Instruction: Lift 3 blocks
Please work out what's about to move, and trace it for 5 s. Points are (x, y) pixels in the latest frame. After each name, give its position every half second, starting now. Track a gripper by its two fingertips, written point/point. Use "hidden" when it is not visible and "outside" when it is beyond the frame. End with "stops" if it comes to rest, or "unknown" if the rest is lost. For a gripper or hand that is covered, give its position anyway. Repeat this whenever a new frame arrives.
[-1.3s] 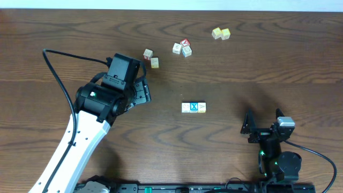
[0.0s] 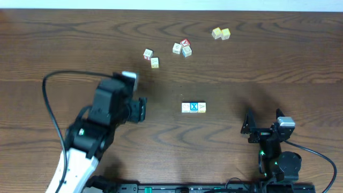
robot's left gripper: (125, 94)/(145, 98) (111, 108)/(131, 113) (102, 108)/(123, 112) (99, 108)/(120, 111) (94, 110)/(115, 110) (91, 110)/(113, 110) stops

